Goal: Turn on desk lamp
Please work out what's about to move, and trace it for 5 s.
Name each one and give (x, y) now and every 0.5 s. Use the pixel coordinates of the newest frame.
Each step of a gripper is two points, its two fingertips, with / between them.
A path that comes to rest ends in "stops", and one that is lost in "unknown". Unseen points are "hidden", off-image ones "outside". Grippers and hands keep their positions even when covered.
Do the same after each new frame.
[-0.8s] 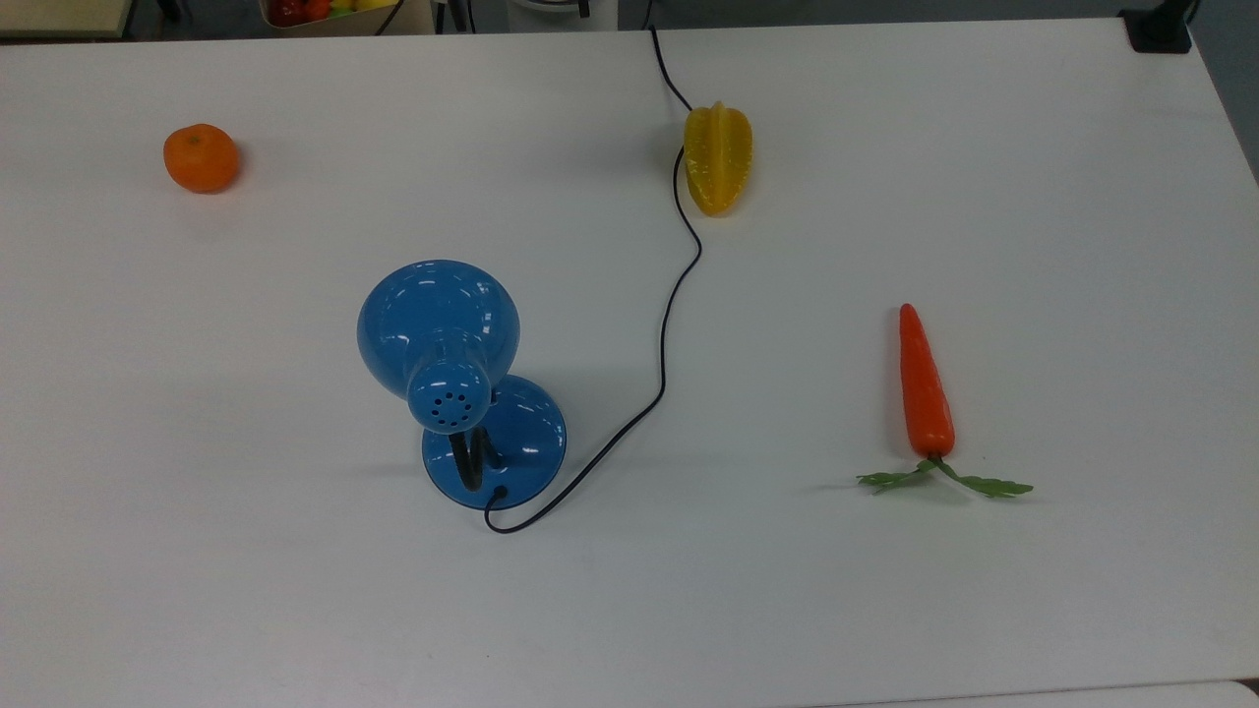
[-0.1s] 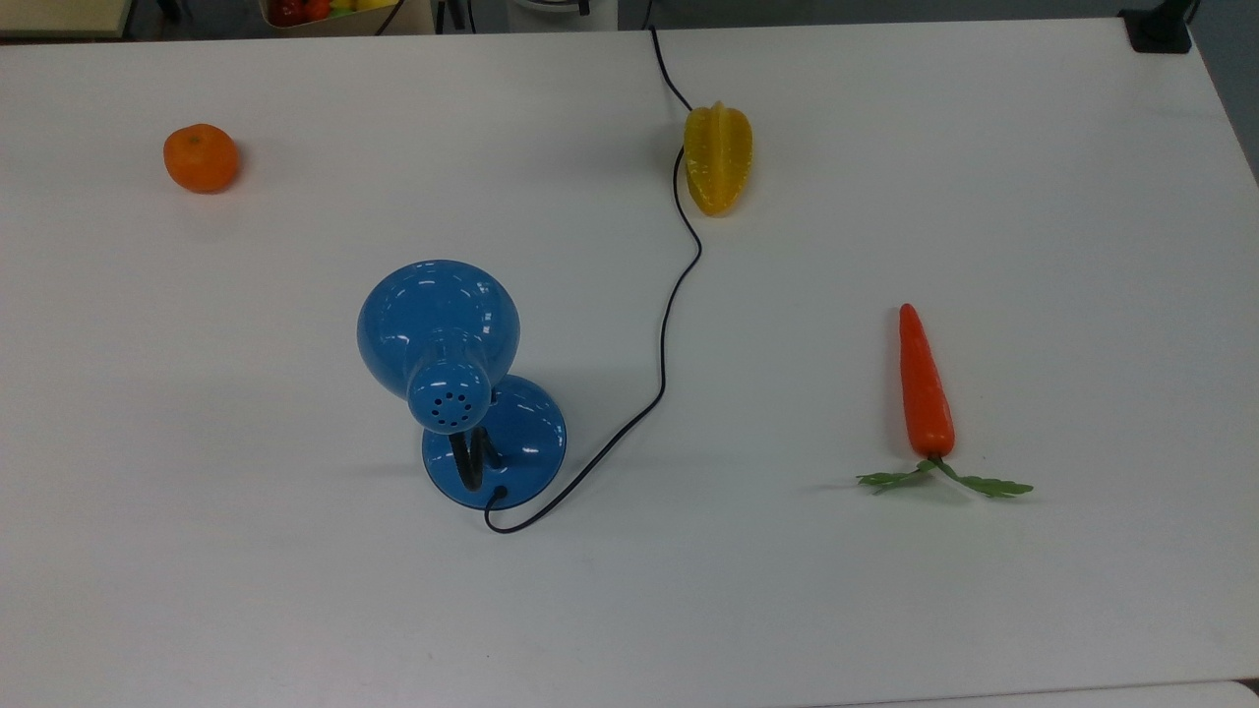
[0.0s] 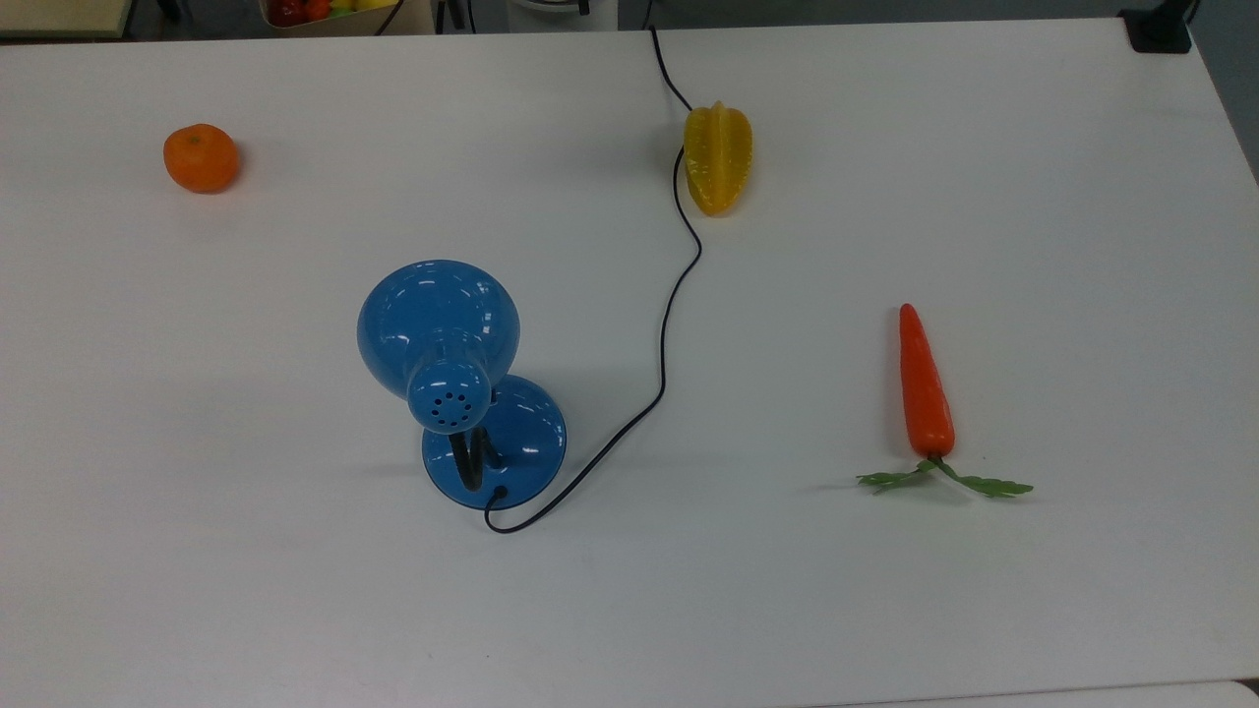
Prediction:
black two-finger gripper: (460, 28)/(584, 14) (487, 35)/(561, 27) (523, 47)/(542, 46) (524, 137)/(533, 137) (511, 242)/(521, 242) (499, 319)/(509, 319) (491, 371)/(501, 371) (488, 394)/(498, 394) (488, 402)/(498, 402) stops

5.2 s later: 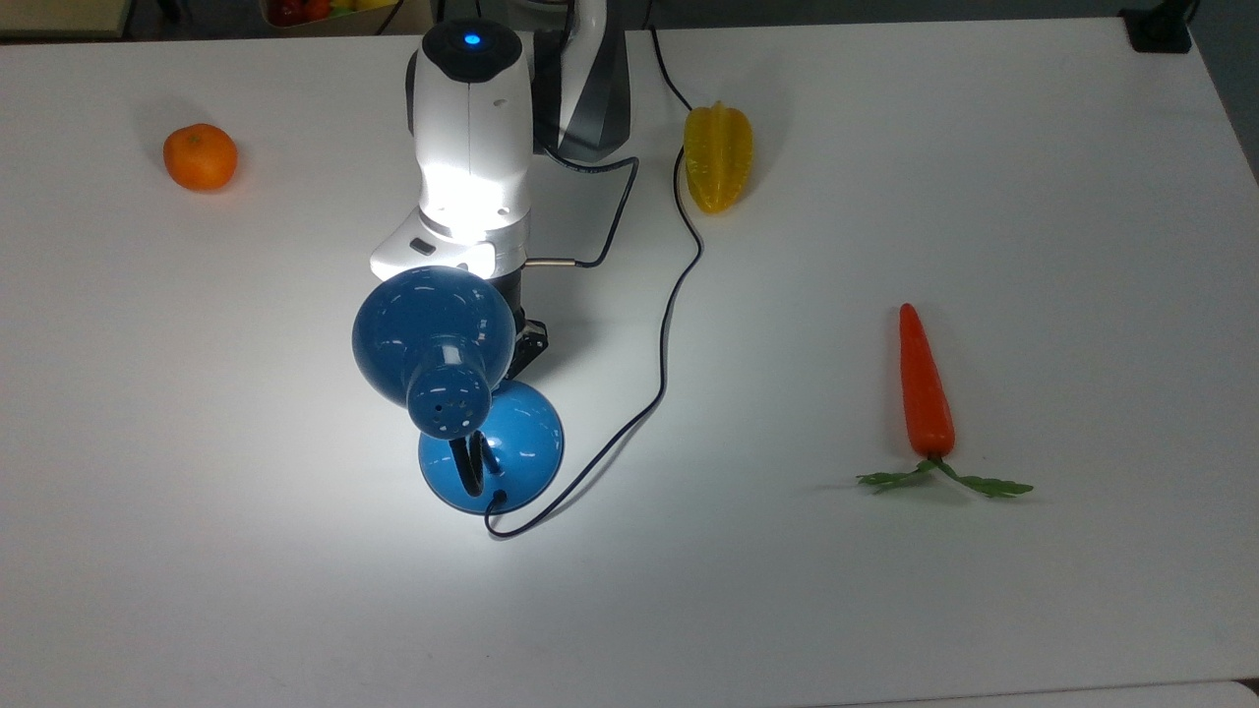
black two-finger gripper: (478, 407)/(488, 407) (462, 368)/(472, 368) (455, 295)/(465, 295) (412, 187)/(493, 190) (406, 75)/(526, 89) (429, 28)/(551, 45) outside (476, 28)/(600, 12) stops

